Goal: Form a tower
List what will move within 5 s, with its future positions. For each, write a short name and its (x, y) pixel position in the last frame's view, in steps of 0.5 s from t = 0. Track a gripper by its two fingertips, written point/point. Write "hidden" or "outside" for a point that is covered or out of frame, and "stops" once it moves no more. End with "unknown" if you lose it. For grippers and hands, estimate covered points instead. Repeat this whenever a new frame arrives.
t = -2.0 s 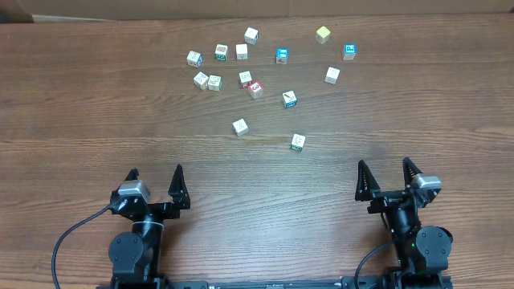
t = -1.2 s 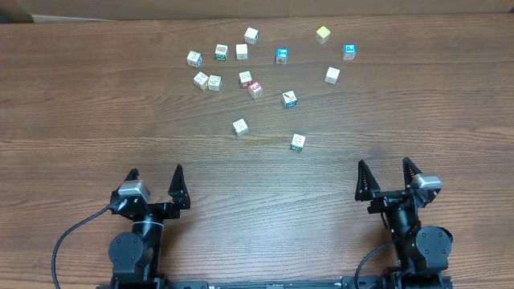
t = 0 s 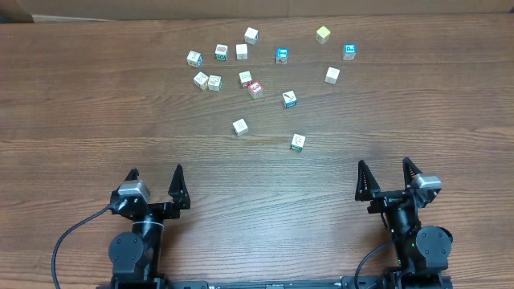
robot's left gripper: (138, 171)/(177, 167) (138, 171)/(177, 167) (138, 171)/(177, 167) (138, 171)/(177, 167) (125, 161)/(170, 161) (86, 129)/(151, 139) (131, 81)/(182, 91) (163, 90)/(201, 82) (176, 109)/(206, 95) (213, 99)/(214, 98) (257, 102)/(266, 102)

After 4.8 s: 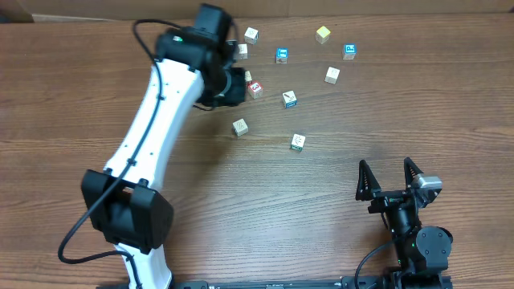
robot's left gripper: (235, 101)/(239, 100) (283, 109)/(299, 112) (297, 105)/(327, 112) (300, 118)/(315, 122) (292, 133)/(312, 138) (293, 137)/(308, 141) (293, 137)/(307, 141) (292, 136)/(306, 139) (292, 136)/(307, 140) (291, 138)/(306, 141) (293, 140)/(303, 142)

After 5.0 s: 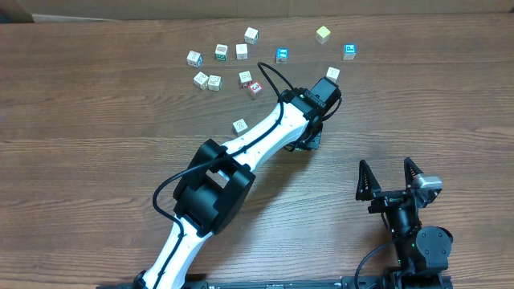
white letter block with green side: (298, 143) hidden (264, 149) stops
robot's left gripper: (293, 140)/(303, 142) (276, 135)/(286, 136) (261, 145)/(270, 144) (260, 149)/(268, 148) (260, 150)/(270, 149) (258, 151)/(271, 150) (259, 152)/(268, 151) (252, 152)/(276, 149) (238, 113)/(264, 107) (230, 124)/(253, 117) (235, 126)/(247, 123)

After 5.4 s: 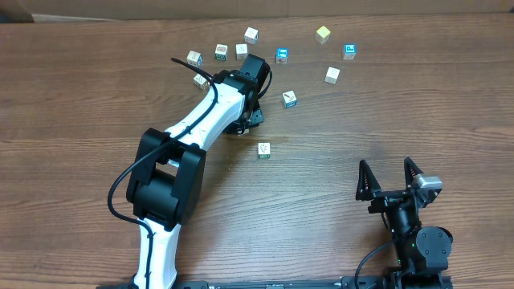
white letter block with blue side: (240, 127) (240, 127) (241, 125) (263, 137) hidden hidden (263, 128) hidden hidden hidden (263, 129)
robot's left gripper: (235, 126)/(247, 123) (235, 128)/(245, 125) (236, 123)/(246, 121) (258, 138)/(269, 137) (255, 129)/(278, 128) (254, 120)/(274, 118) (252, 122)/(265, 120) (256, 126)/(267, 124) stops

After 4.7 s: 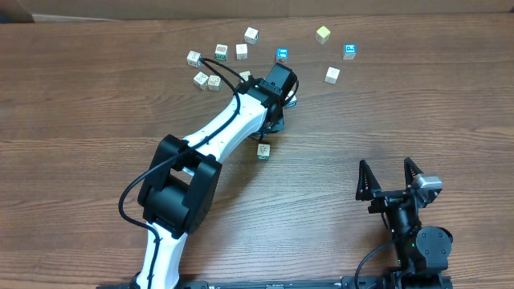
white letter block with blue side: hidden (263, 129) hidden hidden (263, 131) (264, 136) (268, 147) (266, 151) stops
robot's left gripper: (256, 126)/(267, 125) (255, 125)/(268, 126) (256, 127)/(267, 127) (258, 127)/(265, 127) (257, 128)/(262, 128) (263, 135)/(268, 135) (265, 145)/(271, 145) (262, 148)/(268, 148) stops

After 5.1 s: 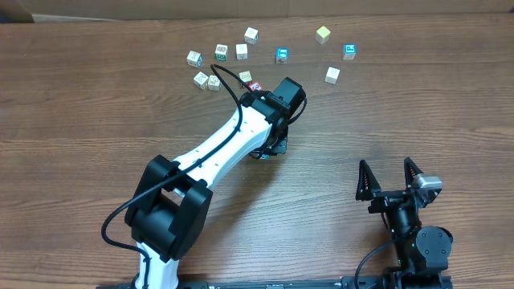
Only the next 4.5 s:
robot's left gripper: (259, 147)/(267, 147) (258, 146)/(268, 147) (258, 146)/(268, 147) (253, 145)/(274, 147) (252, 149)/(274, 151) (254, 150)/(273, 152) (257, 151)/(271, 152) (261, 150)/(268, 150) (248, 150)/(281, 150) (207, 86)/(244, 75)

